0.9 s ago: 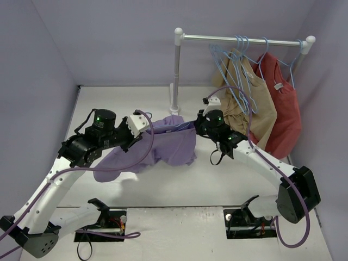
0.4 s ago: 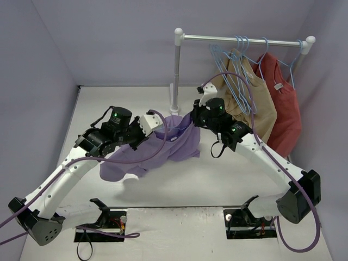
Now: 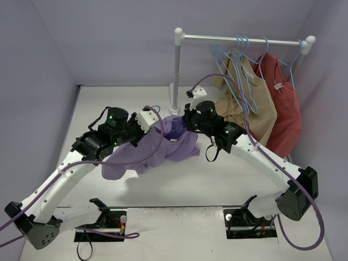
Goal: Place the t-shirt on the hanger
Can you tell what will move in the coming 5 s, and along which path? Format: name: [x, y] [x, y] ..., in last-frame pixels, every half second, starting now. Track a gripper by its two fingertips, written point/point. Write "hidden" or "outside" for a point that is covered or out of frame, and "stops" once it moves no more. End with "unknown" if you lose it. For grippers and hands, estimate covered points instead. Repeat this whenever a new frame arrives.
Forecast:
purple t-shirt: [154, 147] [156, 147] [158, 145] [158, 146] [160, 145] [162, 144] [161, 144] [161, 144] [164, 137] [170, 121] [182, 85]
light blue hanger: [163, 123] [163, 124] [162, 128] [160, 130] [159, 129] [159, 129] [161, 129] [162, 126] [160, 114] [171, 88] [209, 35]
robot's left gripper: [148, 130]/[149, 131] [154, 130]/[156, 132] [163, 132]/[164, 133] [160, 135]/[161, 137] [155, 132]/[156, 133] [157, 133]/[158, 134] [158, 134]/[159, 136] [153, 132]/[154, 134] [133, 120]/[138, 128] [91, 84]/[112, 94] [50, 80]/[79, 82]
robot's right gripper: [183, 118]/[184, 118] [177, 114]/[179, 114] [173, 112]/[175, 112] [170, 114]/[178, 111] [190, 103]/[202, 95] [188, 122]/[192, 110] [182, 135]/[183, 126] [185, 134]/[185, 132] [189, 130]/[190, 128] [189, 92]/[190, 90] [223, 19]/[225, 16]

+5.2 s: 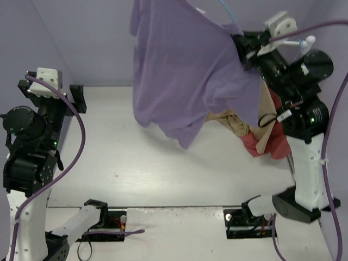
purple t-shirt: [188, 71] [198, 97] [209, 116] [216, 118] [211, 104] [205, 99] [203, 104] stops
light blue hanger: [224, 14] [216, 51] [218, 76] [231, 77] [226, 58] [214, 55] [212, 65] stops
robot's left gripper: [56, 82]/[83, 84] [68, 82]/[94, 86] [89, 90]/[110, 95] [96, 91]/[116, 95] [100, 98]/[119, 101] [101, 116]/[119, 118] [93, 122]/[113, 124] [71, 126]/[95, 128] [71, 130]/[96, 133] [75, 131]/[99, 134] [75, 130]/[99, 133]
robot's right gripper: [232, 32]/[235, 29] [240, 65]/[243, 64] [230, 114]/[232, 113] [242, 102]/[244, 101] [233, 77]/[235, 77] [219, 78]/[221, 78] [211, 93]/[220, 91] [237, 101]/[265, 96] [256, 132]/[285, 133] [258, 131]/[286, 134] [260, 131]/[289, 135]

